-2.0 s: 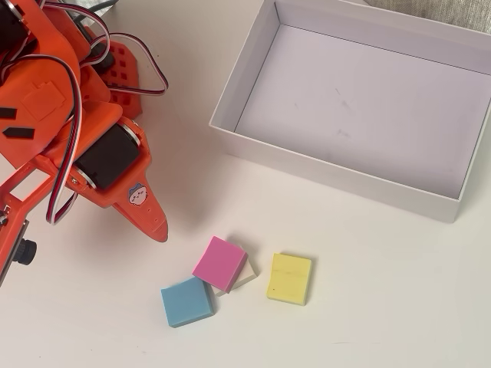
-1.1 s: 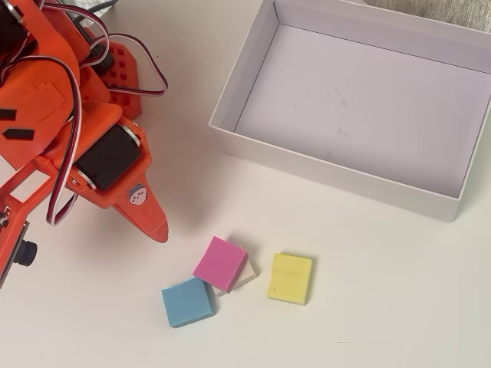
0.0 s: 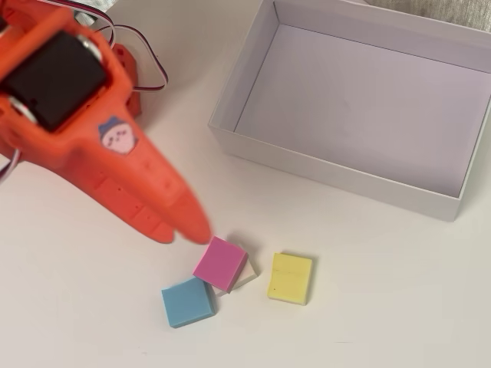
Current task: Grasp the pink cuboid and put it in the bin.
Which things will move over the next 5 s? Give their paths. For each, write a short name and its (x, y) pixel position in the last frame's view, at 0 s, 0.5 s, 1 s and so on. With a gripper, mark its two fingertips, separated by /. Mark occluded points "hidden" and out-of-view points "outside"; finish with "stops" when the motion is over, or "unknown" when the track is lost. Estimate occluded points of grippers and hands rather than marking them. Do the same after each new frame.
pink cuboid: (220, 264) (220, 264) (220, 264) (220, 264) (220, 264) (222, 265) (222, 265) (218, 261) (246, 210) (297, 127) (305, 104)
orange gripper: (207, 242)/(170, 241) (265, 268)/(204, 241) (260, 276)/(200, 251) (247, 275)/(196, 256) (245, 272)/(199, 255) (244, 275)/(201, 257) (243, 278)/(203, 258) (239, 275)/(198, 254) (269, 218)/(225, 206) (321, 126)/(274, 131) (326, 98)/(283, 111)

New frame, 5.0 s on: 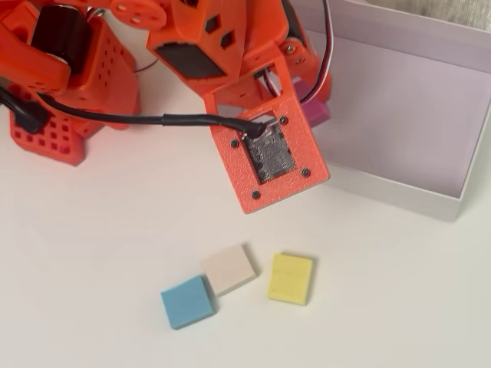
pink cuboid: (305, 104) (337, 147) stops
orange gripper: (326, 98)/(283, 111) (363, 98)/(271, 146) (265, 214)/(221, 226) (213, 252)/(194, 248) (197, 242)/(185, 235) (193, 238)/(182, 232) stops

